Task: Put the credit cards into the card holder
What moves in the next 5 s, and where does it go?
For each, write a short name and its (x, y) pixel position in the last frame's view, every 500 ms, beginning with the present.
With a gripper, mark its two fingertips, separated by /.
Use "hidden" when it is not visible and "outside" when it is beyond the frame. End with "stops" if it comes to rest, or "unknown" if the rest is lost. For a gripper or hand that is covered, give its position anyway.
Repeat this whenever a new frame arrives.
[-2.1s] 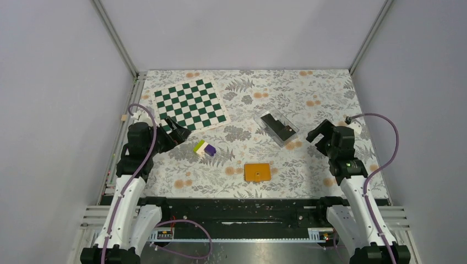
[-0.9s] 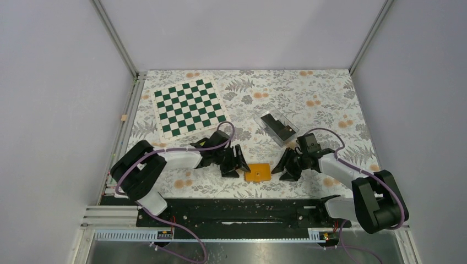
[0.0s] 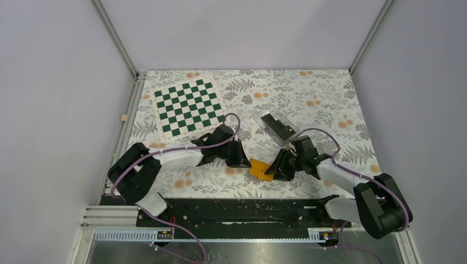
robot's left gripper: (251, 166)/(251, 166) (245, 169)/(252, 168) (243, 173)/(251, 170) (252, 168)/(255, 166) (252, 162)/(252, 162) (249, 166)/(249, 166) (243, 159)/(252, 163) (237, 158)/(252, 163) (249, 162)/(257, 165) (253, 165)/(262, 168) (256, 166)/(258, 166)
robot's right gripper: (265, 172)/(271, 177) (262, 167)/(273, 174) (266, 170)/(276, 176) (265, 172)/(271, 176) (265, 158)/(280, 161) (260, 170)/(267, 172) (259, 172)/(259, 172) (262, 162)/(262, 162) (263, 163)/(263, 163) stops

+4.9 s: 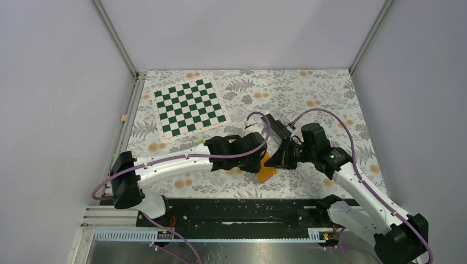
orange card holder: (263, 166) (263, 165) (262, 163) (261, 160) (260, 158) (259, 158) (259, 157) (258, 157) (254, 158) (237, 147) (240, 164)
robot's left gripper: (256, 166)/(259, 166) (230, 171)/(233, 171) (237, 160)/(251, 157) (247, 164)/(258, 163) (240, 165)/(250, 164) (243, 166)/(250, 163) (243, 166)/(252, 162) (246, 166)/(249, 164) (243, 160)/(244, 160) (233, 145)/(234, 145) (231, 150)/(232, 150)
robot's right gripper: (266, 165)/(266, 165) (265, 164)/(265, 164) (265, 161)/(265, 161) (264, 159)/(264, 159) (263, 157)/(263, 157) (263, 156)/(263, 156) (263, 155)/(263, 155) (262, 156)/(262, 156) (258, 154)/(269, 160) (263, 151)/(277, 150) (261, 152)/(270, 143)

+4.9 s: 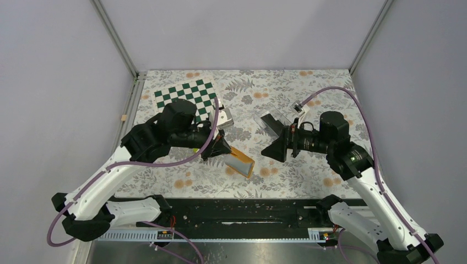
orange card holder: (239, 162) (242, 170) (246, 166) (244, 166) (253, 162) (254, 159) (252, 158) (251, 158) (252, 158) (252, 160) (251, 162)
robot's left gripper: (231, 149)/(231, 150) (234, 148)/(234, 148) (237, 146)/(237, 147) (241, 148)/(241, 148) (218, 138)/(235, 143) (223, 161)/(236, 160) (228, 160)/(237, 158) (223, 162)/(234, 161) (227, 158)/(235, 158) (231, 163)/(238, 163) (238, 157)/(245, 157)
robot's right gripper: (262, 151)/(271, 143) (256, 162)/(261, 148) (248, 170)/(254, 151) (245, 155)/(245, 155) (254, 151)/(254, 151) (256, 150)/(256, 150) (256, 146)/(256, 146) (256, 146)/(256, 146) (256, 147)/(256, 147) (256, 148)/(256, 148) (254, 151)/(254, 151)

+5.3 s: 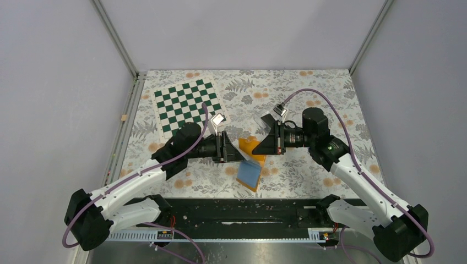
orange card holder: (250, 164) (249, 162) (247, 162) (244, 163) (241, 164) (238, 170) (239, 175) (242, 168) (245, 160) (255, 153) (264, 162)
robot's left gripper: (243, 158)/(246, 158) (239, 154)/(244, 155) (242, 154)/(245, 156) (245, 153)/(245, 154) (243, 154)/(243, 154) (242, 161)/(242, 161) (244, 165)/(244, 165) (239, 161)/(245, 165) (224, 154)/(236, 160) (221, 151)/(235, 154) (225, 151)/(238, 152)
robot's right gripper: (252, 151)/(252, 151) (251, 150)/(251, 150) (251, 149)/(251, 149) (251, 150)/(251, 150) (256, 149)/(264, 145) (252, 164)/(260, 155) (247, 164)/(251, 159) (247, 166)/(247, 166) (252, 155)/(252, 155) (265, 148)/(265, 148) (274, 159)/(274, 159)

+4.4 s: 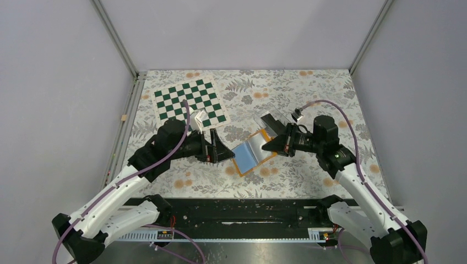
orange card holder: (254, 152) (263, 161) (269, 166) stops
robot's left gripper: (220, 151)/(235, 154) (224, 151)/(238, 152) (226, 153)/(239, 154) (225, 156)/(239, 156) (231, 167)/(245, 165) (261, 173)/(262, 173) (264, 173)/(264, 173) (265, 172)/(265, 172) (274, 172)/(275, 172) (276, 172)/(276, 172) (275, 167)/(278, 167)
robot's right gripper: (263, 147)/(263, 147) (273, 156)/(273, 156) (275, 161)/(278, 164) (281, 158)/(295, 168) (277, 159)/(279, 159) (276, 167)/(276, 167) (283, 167)/(283, 167) (286, 169)/(286, 169) (284, 171)/(284, 171) (285, 165)/(285, 165) (282, 157)/(282, 157)

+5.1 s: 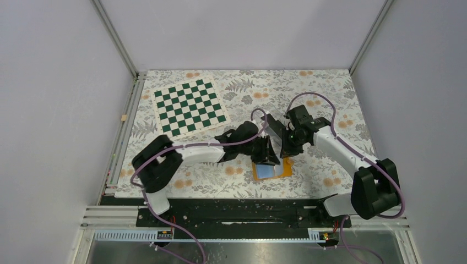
clear plastic box with black cards: (277, 127) (277, 127) (277, 127) (277, 127) (276, 127) (271, 129) (261, 135) (263, 141) stops
robot's left gripper: (275, 163)/(280, 163) (255, 159)/(264, 157) (237, 156)/(247, 155) (230, 166)/(241, 165) (230, 166)/(241, 166) (230, 167)/(241, 166) (229, 168)/(241, 167) (230, 167)/(241, 166) (230, 164)/(247, 162) (226, 150)/(242, 145) (215, 147)/(229, 138)
robot's right gripper: (281, 156)/(281, 156) (274, 149)/(282, 150) (283, 131)/(295, 136) (286, 132)/(292, 135) (287, 136)/(295, 139) (288, 136)/(289, 136) (284, 137)/(284, 137) (286, 146)/(286, 146) (283, 141)/(290, 142) (277, 164)/(277, 164) (285, 173)/(285, 173)

